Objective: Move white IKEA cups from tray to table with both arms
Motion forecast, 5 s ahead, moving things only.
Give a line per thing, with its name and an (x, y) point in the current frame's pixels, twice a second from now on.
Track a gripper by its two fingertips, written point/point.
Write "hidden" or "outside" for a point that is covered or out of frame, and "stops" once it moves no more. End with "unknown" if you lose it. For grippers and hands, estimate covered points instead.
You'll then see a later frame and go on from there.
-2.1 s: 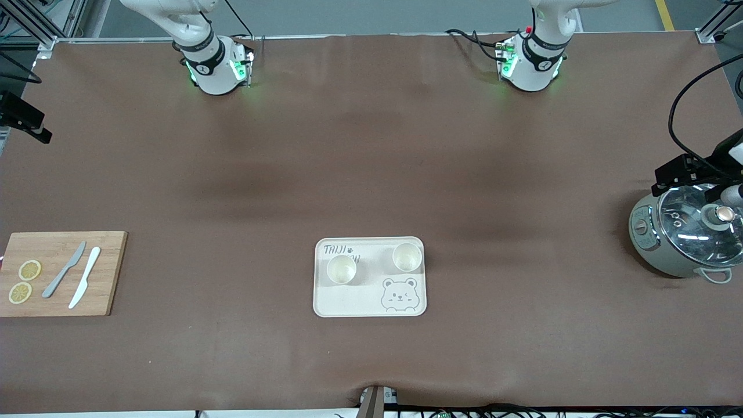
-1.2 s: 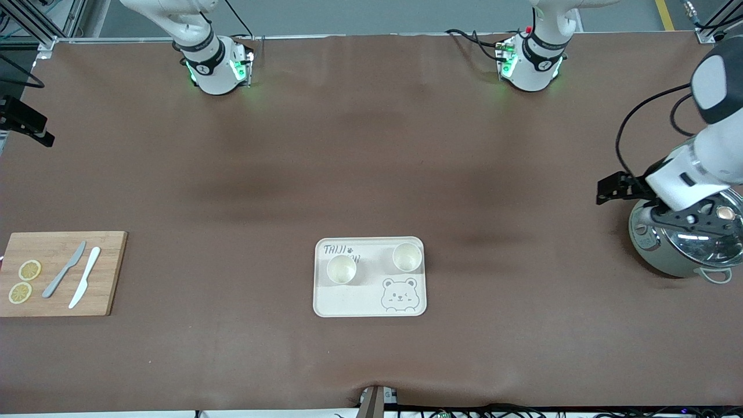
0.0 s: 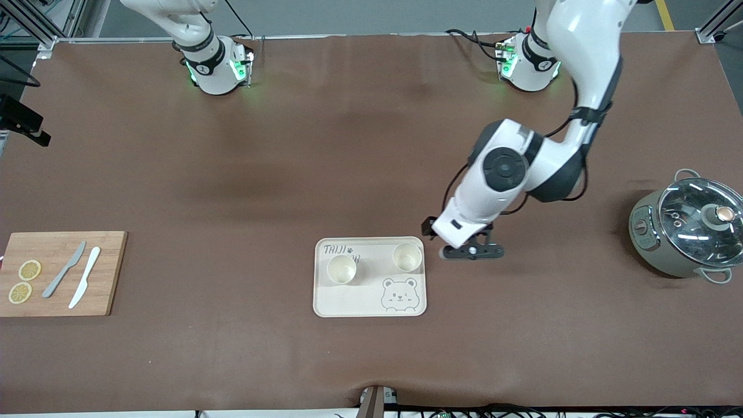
white cup: (406, 257) (406, 257) (406, 257) (407, 257) (409, 258) (412, 260) (464, 240) (549, 205) (577, 193) (554, 206) (543, 221)
robot's left gripper: (431, 237)/(466, 236) (412, 257)/(445, 256) (412, 258)/(444, 258) (404, 261)/(435, 260) (410, 264)/(424, 263) (416, 265)/(418, 265) (478, 243)/(480, 242) (574, 207)/(576, 207) (583, 203)/(584, 203) (561, 214)/(562, 215) (549, 228)/(551, 228)
robot's right gripper: outside/(47, 142) outside/(42, 142) outside/(42, 141) outside/(51, 148) (91, 186)/(136, 183) (195, 215)/(235, 220) (234, 233)/(270, 242) (263, 237)/(297, 246) (285, 247)/(318, 254) (296, 252)/(329, 258) (305, 255)/(337, 261)

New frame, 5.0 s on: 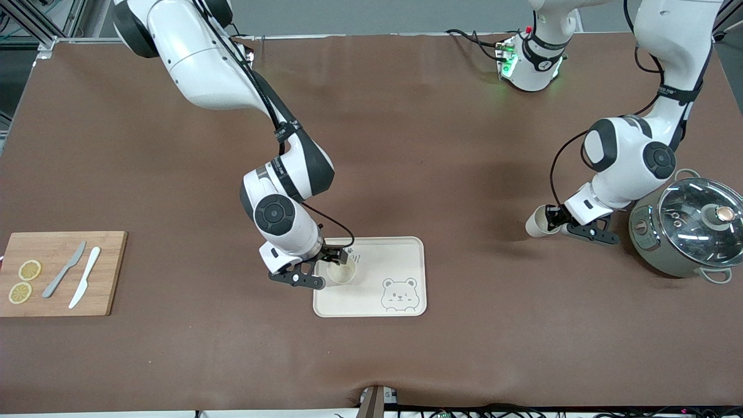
white cup: (341, 269) (341, 269) (341, 269) (341, 269) (341, 269) (326, 270) (309, 270) (291, 271) (223, 272) (180, 276) (170, 281)
robot's left gripper: (549, 228)/(550, 229) (546, 235)/(547, 235) (545, 238)/(550, 240) (549, 232)/(577, 240) (582, 239)/(621, 245) (635, 244)/(681, 245) (684, 222)/(729, 221) (656, 164)/(705, 169) (621, 157)/(670, 165) (622, 164)/(669, 173) (617, 168)/(665, 175)
robot's right gripper: (305, 255)/(337, 261) (308, 261)/(339, 267) (311, 261)/(341, 267) (314, 264)/(344, 270) (320, 266)/(341, 269) (330, 268)/(332, 268) (328, 267)/(329, 267) (282, 270)/(283, 270) (196, 277)/(197, 276) (166, 284)/(167, 284) (157, 288)/(158, 288)

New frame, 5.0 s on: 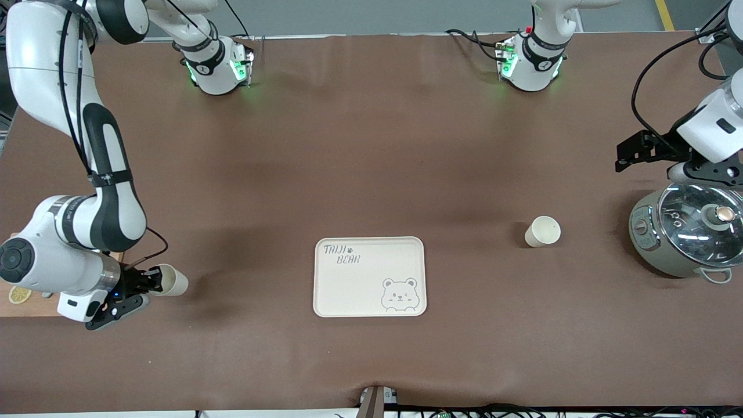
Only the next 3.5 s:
robot's left gripper: (618, 169)/(665, 175) (635, 174)/(682, 175) (634, 175)/(683, 180) (623, 174)/(671, 181) stops
robot's right gripper: (157, 289)/(158, 288) (168, 294)/(169, 293) (171, 295)/(172, 294) (163, 296)/(177, 289) (121, 262)/(158, 250) (37, 166)/(84, 160) (28, 149)/(74, 147) (24, 146)/(71, 145)

